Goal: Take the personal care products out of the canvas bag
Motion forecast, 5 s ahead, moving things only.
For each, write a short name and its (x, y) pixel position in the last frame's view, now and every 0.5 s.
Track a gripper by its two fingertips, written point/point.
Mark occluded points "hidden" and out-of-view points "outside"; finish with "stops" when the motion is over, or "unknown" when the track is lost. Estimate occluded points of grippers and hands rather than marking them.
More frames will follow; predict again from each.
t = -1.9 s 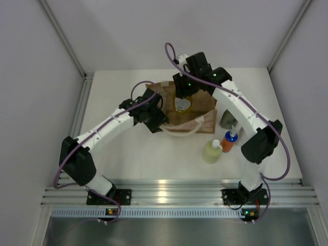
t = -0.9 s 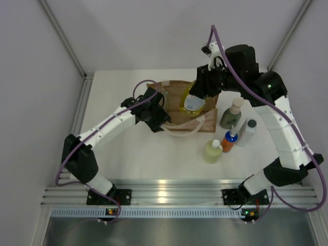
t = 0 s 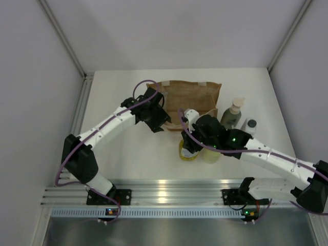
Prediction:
robot's left gripper: (163, 129)/(170, 122) (163, 129)/(170, 123) (164, 130)/(171, 123) (161, 131)/(173, 120) (159, 122)/(172, 111) (150, 114)/(159, 106) (148, 111)/(153, 107) (149, 112)/(154, 107) (148, 111)/(152, 107) (148, 111)/(152, 107) (146, 113)/(151, 109)
robot's right gripper: (184, 145)/(189, 140) (187, 149)/(192, 144) (183, 148)/(195, 137) (174, 127)/(190, 115) (175, 91)/(191, 86) (170, 88)/(182, 80) (166, 91)/(175, 79) (160, 100)/(166, 87) (158, 106)/(162, 95) (157, 106)/(159, 103) (157, 105)/(158, 103)

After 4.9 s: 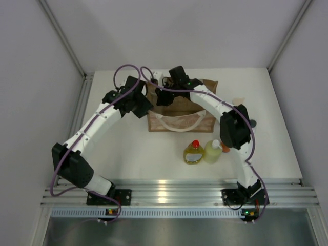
silver squeeze tube: (158, 99) (159, 93) (165, 86) (172, 80) (167, 106) (160, 141) (158, 152) stops
robot's left gripper: (147, 113)/(152, 108) (146, 114)/(151, 110) (143, 117)/(154, 107) (138, 107)/(152, 94) (123, 100)/(139, 88) (102, 103)/(120, 91) (99, 108)/(117, 96) (99, 111)/(118, 99) (99, 111)/(117, 100) (98, 111)/(118, 102) (94, 110)/(115, 102)
robot's right gripper: (157, 105)/(158, 103) (158, 98)/(159, 96) (165, 85)/(167, 83) (176, 75)/(177, 74) (171, 101)/(172, 98) (158, 146)/(158, 143) (159, 152)/(160, 150) (158, 152)/(159, 149) (154, 158)/(160, 147) (156, 146)/(165, 132) (207, 109)/(227, 104)

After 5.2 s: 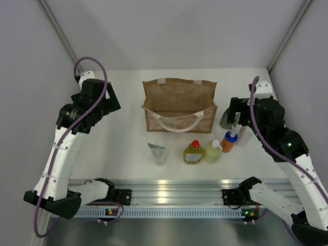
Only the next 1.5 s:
robot's left gripper: (92, 111)/(113, 103) (85, 123)/(106, 116) (83, 127)/(105, 120) (83, 128)/(105, 120)
robot's right gripper: (229, 109)/(251, 107) (256, 117)/(284, 118) (267, 126)/(296, 129) (266, 127)/(294, 130)

